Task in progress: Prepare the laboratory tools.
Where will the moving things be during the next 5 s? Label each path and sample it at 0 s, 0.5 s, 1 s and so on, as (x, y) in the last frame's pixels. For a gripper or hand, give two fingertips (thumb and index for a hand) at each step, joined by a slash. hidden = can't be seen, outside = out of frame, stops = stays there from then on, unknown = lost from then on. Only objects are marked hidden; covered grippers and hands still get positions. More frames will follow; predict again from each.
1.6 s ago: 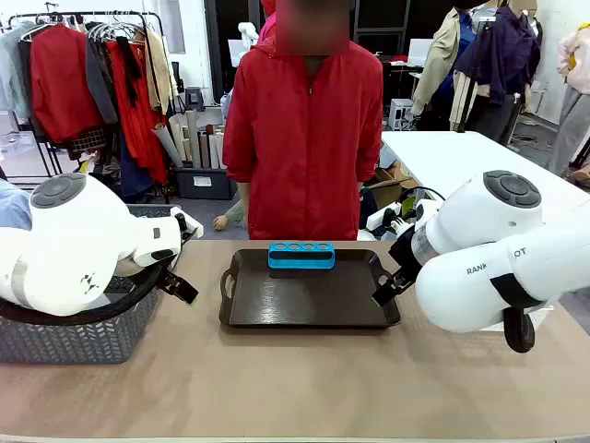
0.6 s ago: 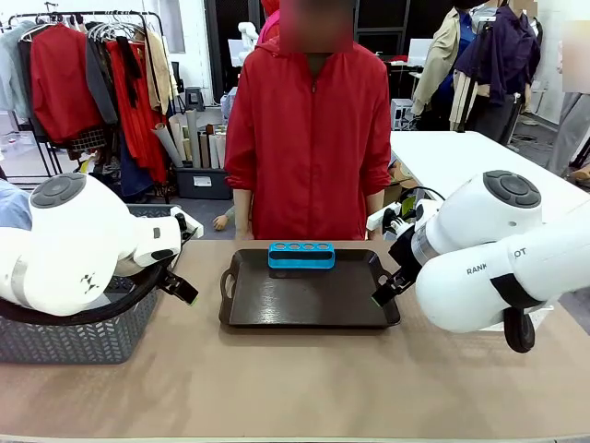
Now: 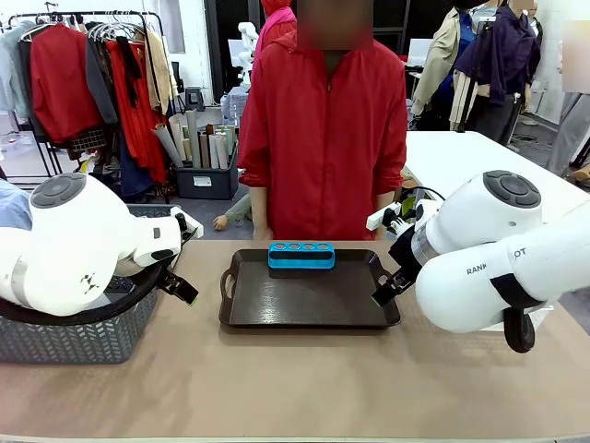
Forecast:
hand on the right: (376, 240)/(382, 253) (379, 241)/(384, 253) (382, 241)/(387, 253) (385, 242)/(390, 254) (385, 242)/(390, 254) (385, 242)/(389, 254) (384, 243)/(389, 255) (379, 242)/(383, 254) (373, 242)/(377, 254) (396, 234)/(404, 242) (453, 232)/(470, 235)
robot's left gripper: (192, 302)/(164, 284) (200, 305)/(172, 286) (193, 275)/(172, 256) (181, 228)/(167, 213) (179, 212)/(163, 199) (177, 209)/(161, 196) (154, 164)/(139, 155) (147, 133)/(132, 124) (146, 126)/(132, 116) stops
robot's right gripper: (396, 274)/(368, 294) (385, 278)/(358, 299) (371, 258)/(345, 278) (399, 208)/(375, 224) (424, 180)/(400, 193) (419, 183)/(395, 197) (431, 135)/(411, 149) (459, 96)/(439, 107) (468, 92)/(448, 102) stops

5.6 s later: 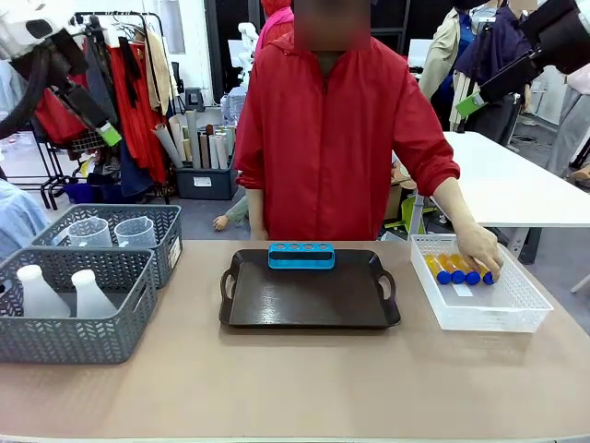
blue-capped test tube of orange liquid: (480, 269) (483, 240) (380, 131) (335, 62) hidden hidden (326, 75) (327, 187) (324, 233) (324, 244) (324, 246)
clear plastic measuring cup: (88, 240) (88, 240) (88, 240) (88, 240) (88, 240) (88, 240) (88, 240) (88, 240) (88, 240) (91, 240) (91, 223)
hand on the left: (267, 243)/(262, 256) (267, 243)/(262, 256) (267, 243)/(262, 256) (268, 244)/(263, 256) (268, 244)/(262, 256) (267, 244)/(261, 256) (263, 244)/(258, 256) (260, 244)/(254, 256) stops
hand on the right: (478, 270)/(496, 279) (478, 234)/(499, 236) (383, 126)/(386, 108) (344, 43)/(338, 29) outside outside (338, 111)/(333, 99) (327, 173)/(332, 170) (320, 217)/(328, 220) (319, 221)/(337, 231) (380, 237)/(398, 247)
robot's left gripper: (116, 141)/(99, 128) (92, 179)/(69, 164) (87, 199)/(61, 187) (89, 198)/(63, 185) (89, 218)/(60, 206) (90, 240)/(57, 233) (95, 249)/(61, 244) (95, 250)/(62, 245) (93, 254)/(66, 250) (85, 254)/(75, 252) (81, 246)/(76, 245)

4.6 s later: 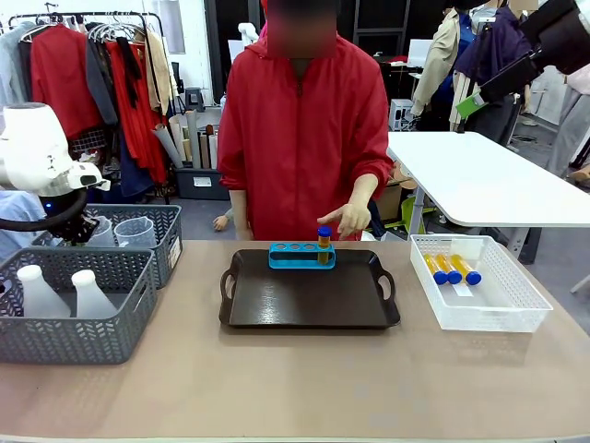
blue-capped test tube of orange liquid: (466, 269) (466, 269) (460, 261) (432, 218) (404, 175) (352, 100) hidden hidden hidden (314, 37) (308, 154)
clear plastic measuring cup: (92, 240) (91, 218) (90, 195) (87, 161) (84, 128) (84, 123) (100, 97) (124, 52) (142, 42) (155, 42) (189, 50)
hand on the left: (254, 243)/(248, 256) (256, 242)/(250, 255) (258, 242)/(253, 254) (264, 240)/(259, 253) (270, 239)/(264, 252) (272, 241)/(266, 254) (271, 242)/(265, 255) stops
hand on the right: (319, 221)/(339, 233) (395, 242)/(412, 250) (451, 250)/(466, 254) (427, 206)/(441, 206) (404, 163)/(415, 157) (355, 83)/(357, 87) outside outside outside outside (302, 140)/(311, 136)
robot's left gripper: (83, 253)/(76, 252) (81, 242)/(76, 241) (74, 197)/(69, 196) (65, 148)/(61, 147) (55, 119)/(52, 117) (56, 122)/(53, 120) (60, 96)/(57, 95) (82, 40)/(80, 39) (119, 33)/(119, 31) (121, 36)/(121, 35) (152, 48)/(153, 46)

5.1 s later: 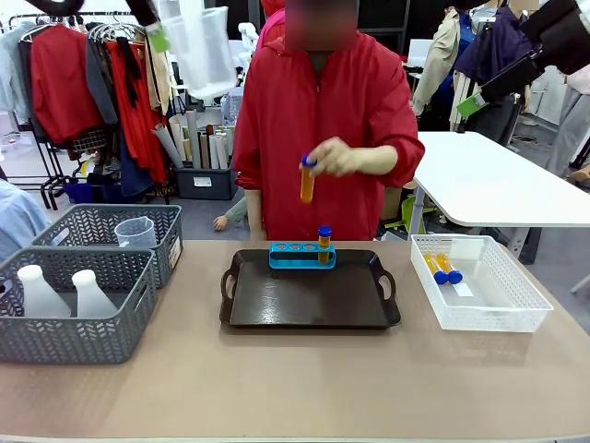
blue-capped test tube of orange liquid: (307, 179) (308, 217) (309, 243) stops
clear plastic measuring cup: (200, 53) (250, 104) (284, 143) (290, 154) (322, 195) (338, 223) (340, 233) (341, 249) (343, 268) (344, 277) (344, 281)
hand on the left: (267, 244)/(262, 256) (266, 242)/(261, 255) (264, 242)/(259, 255) (259, 242)/(253, 255) (253, 245)/(248, 257) (250, 246)/(245, 258) (257, 246)/(252, 258) (265, 244)/(259, 256) (269, 243)/(263, 256) stops
hand on the right: (301, 166)/(309, 160) (303, 202)/(309, 202) (304, 225)/(310, 229) (309, 221)/(321, 230) (348, 233)/(356, 240) (364, 240)/(371, 247) (371, 237)/(378, 244) (378, 230)/(384, 238) (405, 210)/(417, 223) (436, 247)/(451, 257) (446, 269)/(466, 276)
robot's left gripper: (168, 53)/(168, 51) (225, 90)/(226, 88) (253, 144)/(255, 142) (252, 141)/(254, 138) (302, 184)/(304, 180) (310, 216)/(312, 213) (315, 228)/(317, 225) (314, 238)/(316, 235) (319, 260)/(321, 256) (321, 270)/(323, 266) (319, 275)/(322, 267)

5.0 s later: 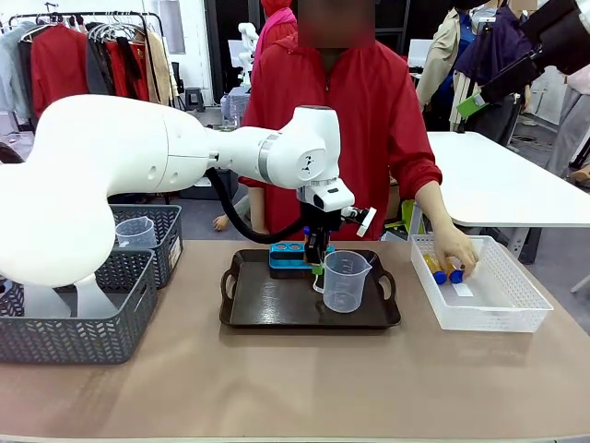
blue-capped test tube of orange liquid: (451, 269) (459, 246) (432, 181) (390, 135) (347, 89) (323, 33) hidden hidden hidden (313, 59) (301, 136)
hand on the right: (446, 269)/(466, 276) (453, 242)/(471, 242) (440, 178)/(447, 171) (392, 128)/(398, 117) (345, 78)/(348, 63) (321, 18)/(324, 1) outside outside outside (314, 42)/(313, 23) (297, 120)/(303, 109)
robot's left gripper: (319, 275)/(322, 267) (311, 265)/(318, 248) (310, 261)/(318, 241) (308, 260)/(316, 240) (281, 215)/(287, 198) (247, 181)/(247, 163) (218, 165)/(208, 150) (215, 164)/(204, 149) (200, 165)/(186, 147) (149, 176)/(129, 157) (90, 206)/(63, 191)

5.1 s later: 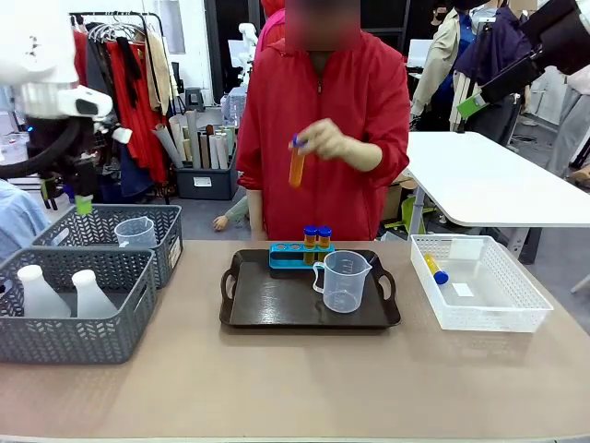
blue-capped test tube of orange liquid: (297, 162) (293, 222) (295, 241) stops
blue-capped test tube of orange liquid: (435, 269) (435, 269) (435, 269) (435, 269) (435, 269) (435, 269) (435, 269) (438, 267) (444, 265) (450, 262) (431, 211)
white-capped plastic conical flask: (41, 300) (41, 300) (41, 300) (41, 300) (41, 300) (41, 300) (41, 300) (40, 297) (37, 291) (33, 285) (17, 225)
hand on the left: (268, 244)/(263, 256) (267, 242)/(262, 255) (265, 240)/(260, 253) (262, 241)/(256, 254) (252, 245)/(247, 257) (251, 246)/(246, 258) (260, 242)/(254, 255) (270, 240)/(265, 253) stops
hand on the right: (291, 146)/(300, 138) (287, 209)/(293, 206) (289, 226)/(294, 228) (298, 212)/(310, 221) (358, 238)/(365, 246) (360, 240)/(365, 251) (355, 225)/(359, 234) (364, 214)/(367, 221) (402, 236)/(412, 242) (440, 258)/(457, 263) (426, 197)/(446, 197)
robot's left gripper: (81, 215)/(52, 201) (45, 263)/(4, 255) (46, 271)/(2, 266) (55, 267)/(11, 262) (53, 261)/(7, 260) (49, 271)/(1, 273) (53, 271)/(5, 273) (48, 274)/(14, 275) (42, 276)/(22, 277) (36, 264)/(14, 265) (19, 187)/outside

